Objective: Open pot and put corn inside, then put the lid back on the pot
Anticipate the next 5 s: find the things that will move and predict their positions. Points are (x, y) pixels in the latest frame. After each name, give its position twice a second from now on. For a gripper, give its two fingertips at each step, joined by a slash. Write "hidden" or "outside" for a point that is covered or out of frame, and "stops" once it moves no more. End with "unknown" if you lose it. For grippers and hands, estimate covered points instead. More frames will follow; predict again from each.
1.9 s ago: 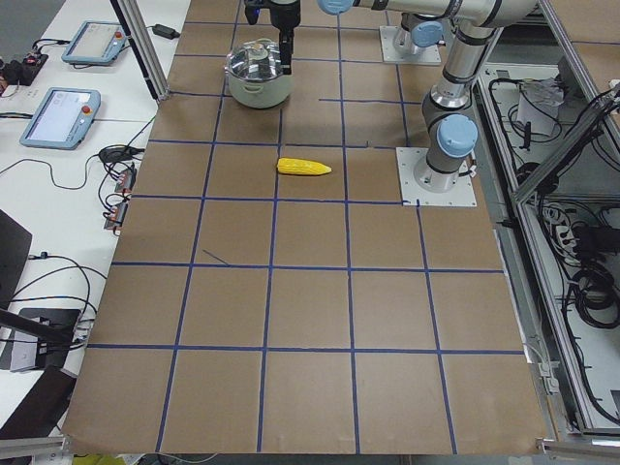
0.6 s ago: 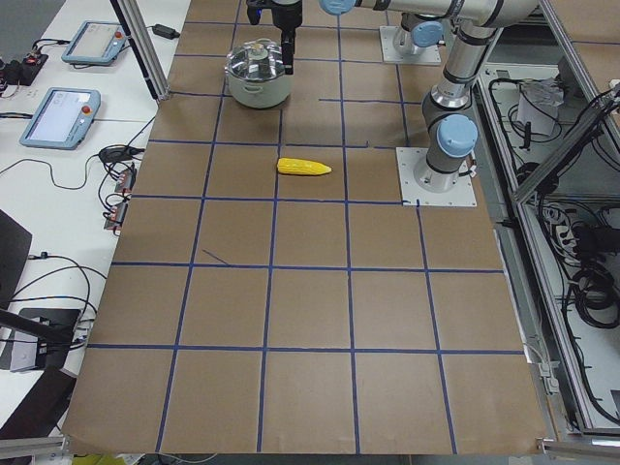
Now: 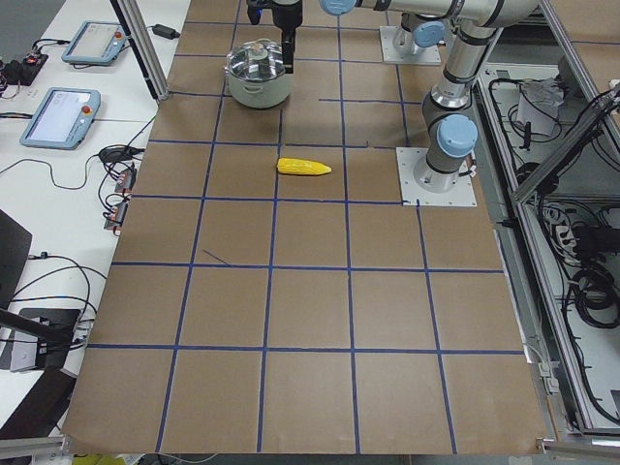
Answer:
robot's right gripper: outside (274, 13)/outside (261, 34)/(260, 21) (257, 46)/(256, 33) (257, 50)/(256, 37) (256, 52)/(255, 40) (255, 55)/(254, 42) (255, 57)/(254, 45) (255, 57)/(254, 47) (255, 55)/(254, 52) (254, 54)/(254, 53)

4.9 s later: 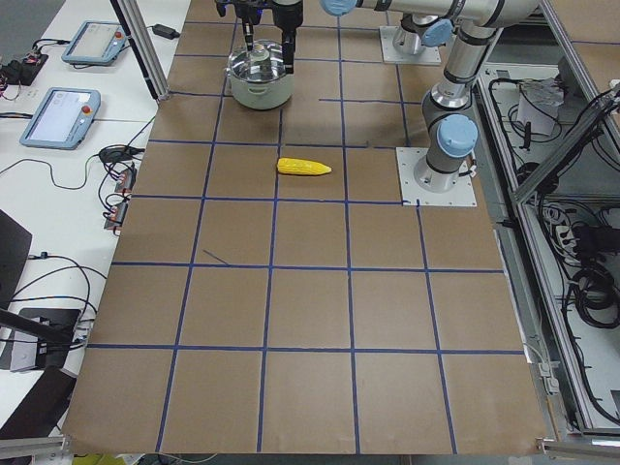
glass pot lid: (259, 61) (259, 61) (259, 61) (259, 61) (259, 61) (257, 54) (253, 34) (248, 14) hidden hidden hidden
robot's left gripper: (290, 74)/(292, 54) (290, 74)/(292, 54) (290, 74)/(292, 54) (290, 74)/(292, 54) (290, 74)/(292, 54) (290, 74)/(292, 54) (290, 74)/(292, 55) (292, 77)/(294, 57) (292, 124)/(296, 103) (294, 161)/(298, 141) (295, 174)/(299, 154)
robot's right gripper: (254, 54)/(254, 53) (255, 57)/(254, 48) (256, 59)/(256, 46) (259, 60)/(258, 47) (262, 62)/(261, 49) (261, 59)/(260, 52) (257, 48)/(256, 41) (252, 14)/(251, 6) outside outside outside

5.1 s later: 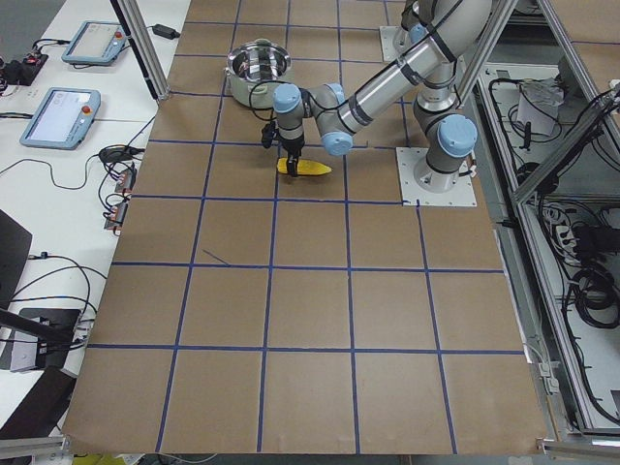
yellow corn cob: (303, 168) (299, 161) (289, 142) (265, 90) (257, 65) (258, 62) (258, 69) (259, 75) stops
robot's left gripper: (295, 175)/(299, 156) (295, 173)/(297, 162) (282, 149)/(284, 143) (255, 91)/(257, 86) (251, 59)/(252, 54) (250, 66)/(253, 60) (248, 67)/(253, 51) (250, 78)/(255, 60) (283, 90)/(285, 71) (284, 77)/(287, 58) (288, 74)/(291, 54)
robot's right gripper: outside outside outside outside outside outside outside outside outside (275, 29)/(275, 21) (264, 44)/(264, 37)

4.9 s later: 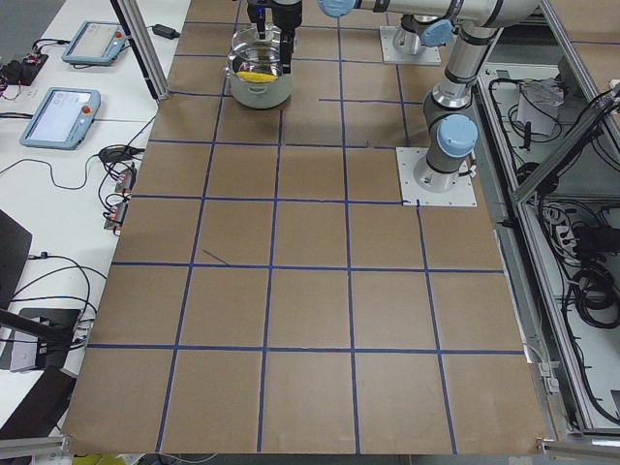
glass pot lid: (262, 44) (259, 48) (256, 53) (254, 57) stops
robot's right gripper: (266, 42)/(266, 35) (260, 50)/(261, 42) (256, 53)/(256, 45) (257, 57)/(258, 49) (258, 60)/(258, 52) (258, 60)/(259, 52) (260, 60)/(260, 52) (260, 60)/(260, 52) (254, 51)/(255, 37) (250, 13)/outside outside

